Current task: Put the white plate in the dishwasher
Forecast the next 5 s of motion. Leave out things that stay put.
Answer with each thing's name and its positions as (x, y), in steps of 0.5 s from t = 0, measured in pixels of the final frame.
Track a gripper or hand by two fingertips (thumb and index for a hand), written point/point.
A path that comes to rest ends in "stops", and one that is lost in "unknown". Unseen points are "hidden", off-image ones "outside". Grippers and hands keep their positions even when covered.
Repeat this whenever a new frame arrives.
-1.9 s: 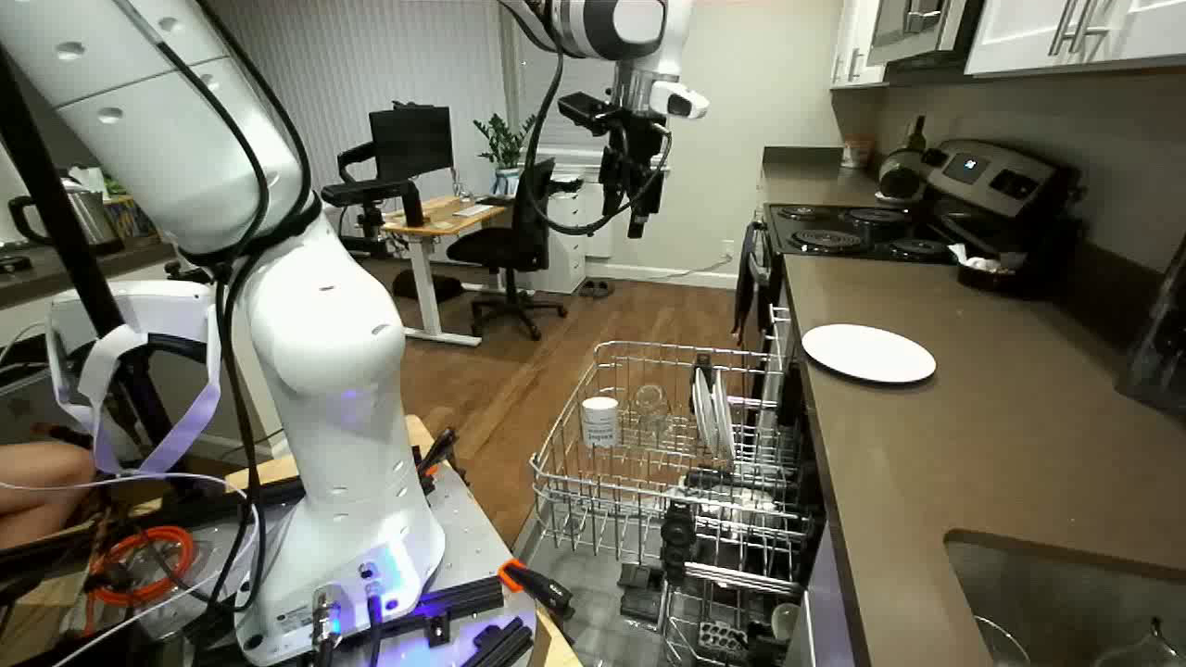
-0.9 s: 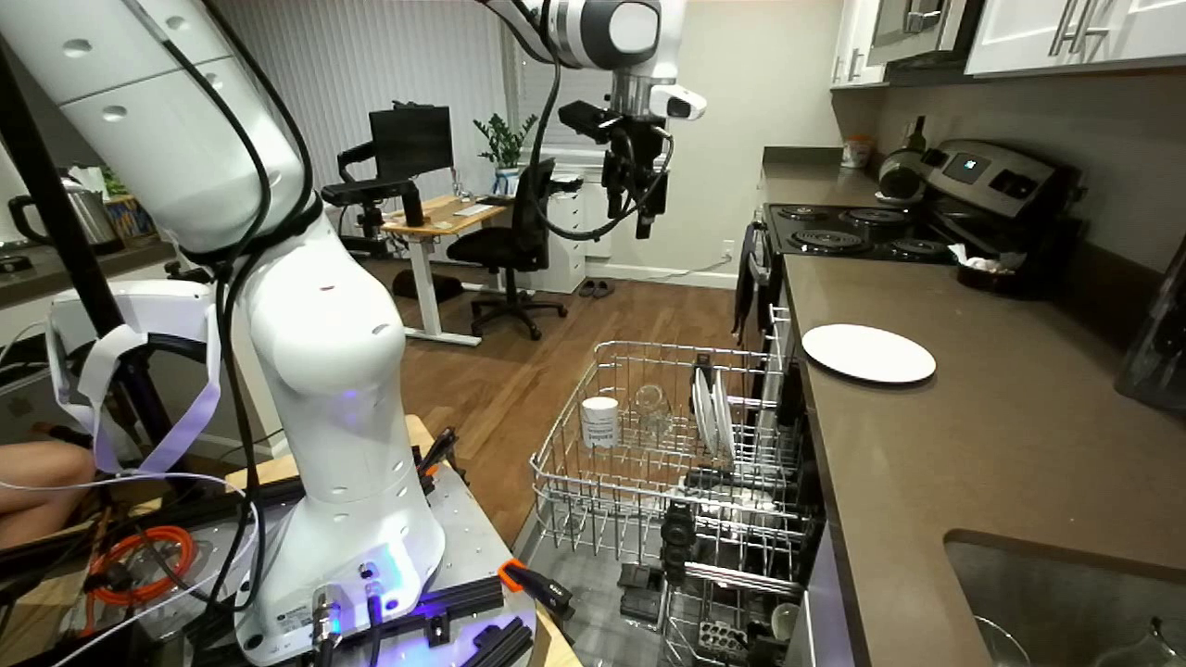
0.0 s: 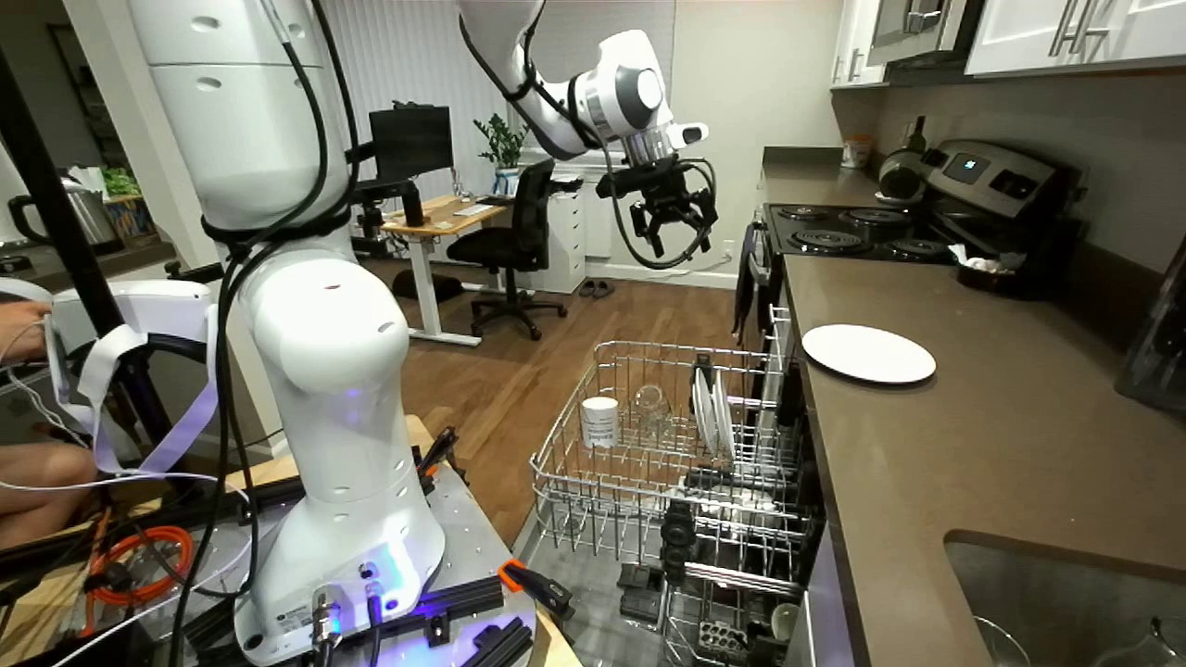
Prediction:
human hand: (48, 309)/(44, 341) (45, 353)/(46, 377) outside outside outside (11, 332)/(6, 346) (24, 351)/(10, 362) (26, 356)/(12, 367) (27, 361)/(13, 373) (31, 365)/(16, 376) (35, 371)/(17, 384)
gripper: (707, 251)/(665, 256) (773, 254)/(729, 267) (809, 276)/(766, 292) (819, 293)/(777, 313) (819, 289)/(777, 312) (836, 280)/(798, 313) (837, 297)/(800, 331) (830, 310)/(791, 342) (828, 318)/(788, 348) stops

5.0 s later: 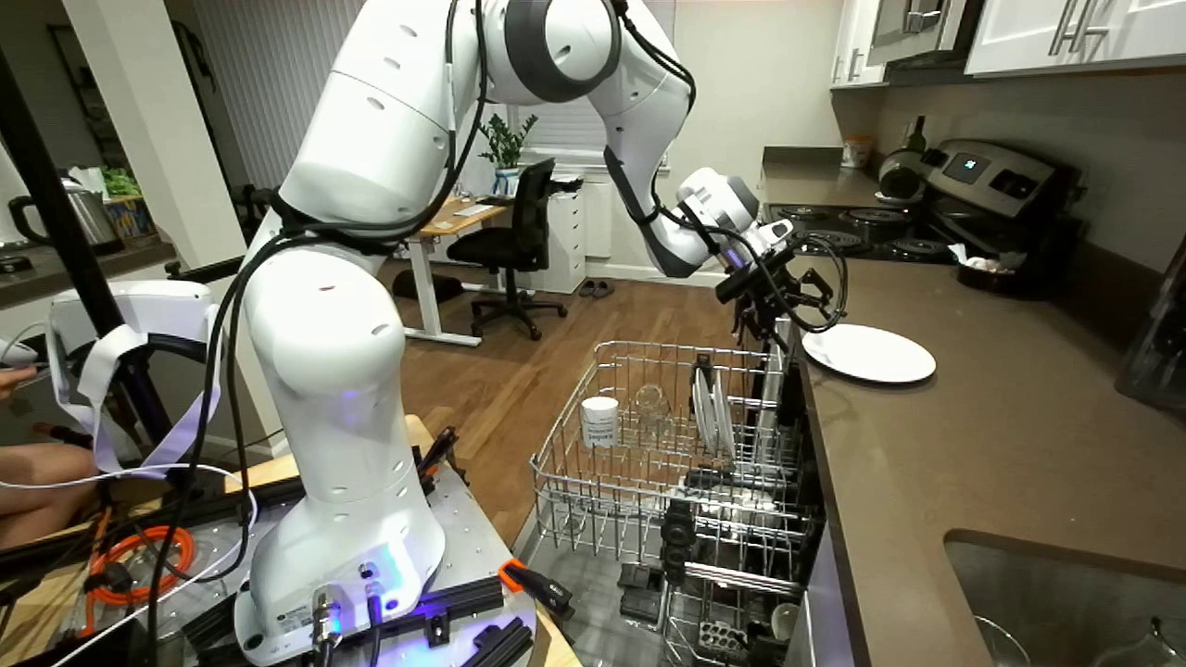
white plate: (869, 354) (869, 354) (867, 353) (868, 350) (872, 345) (871, 331) (871, 313) (855, 300) (833, 286) (790, 281) (742, 285)
gripper: (833, 326)/(790, 351) (833, 338)/(804, 354) (817, 346)/(803, 352) (819, 339)/(811, 343) (823, 331)/(818, 334) (823, 313)/(821, 315) (819, 300)/(818, 302) (801, 291)/(799, 294) (781, 277)/(779, 279) (739, 265)/(737, 268) (691, 270)/(690, 273)

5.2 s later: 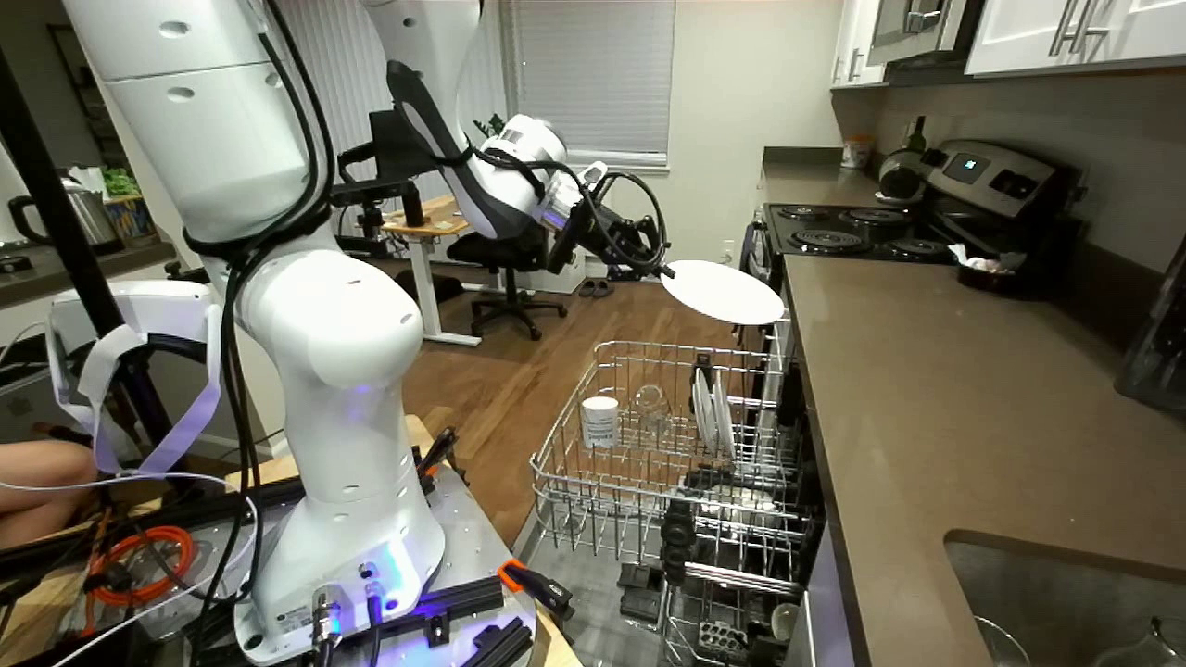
white plate: (723, 293) (691, 298) (673, 301) (673, 311) (676, 322) (676, 331) (674, 346) (672, 353) (669, 363) (675, 370) (680, 378)
human hand: outside outside outside outside outside outside (7, 263)/(11, 295) (20, 274)/(25, 305) (37, 293)/(41, 319) (42, 318)/(44, 342) (47, 340)/(47, 362)
gripper: (674, 276)/(672, 278) (648, 274)/(645, 275) (641, 269)/(638, 270) (649, 274)/(647, 274) (656, 288)/(653, 289) (663, 294)/(660, 294) (663, 308)/(661, 307) (662, 314)/(659, 314) (661, 324)/(658, 324) (665, 332)/(663, 332) (675, 341)/(672, 341)

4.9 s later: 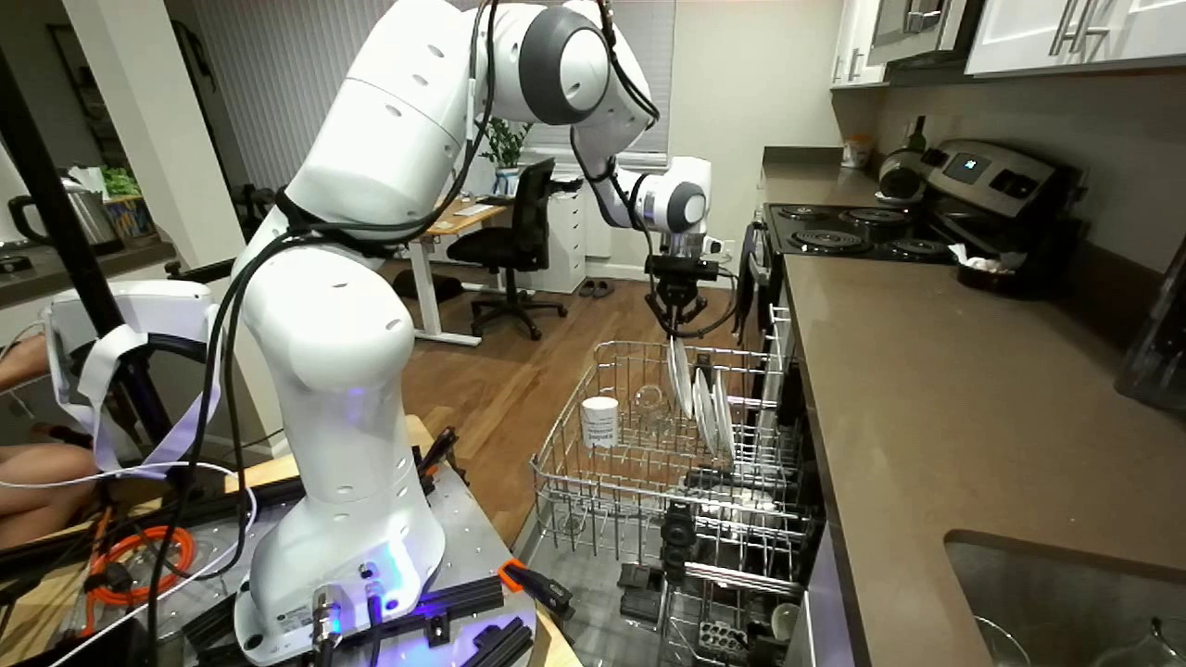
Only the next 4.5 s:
white plate: (680, 376) (681, 389) (681, 403) stops
human hand: (46, 339)/(46, 361) (48, 347)/(48, 369) (49, 355)/(49, 376) (50, 360)/(50, 380) (48, 354)/(48, 376) (45, 350)/(45, 372) (31, 329)/(29, 349) (22, 315)/(19, 333) outside outside
gripper: (673, 339)/(670, 339) (680, 356)/(677, 356) (680, 369)/(678, 369) (677, 378)/(674, 378) (682, 378)/(669, 375) (691, 363)/(691, 363) (691, 363)/(690, 363) (721, 347)/(699, 347) (737, 314)/(694, 316) (728, 297)/(682, 300)

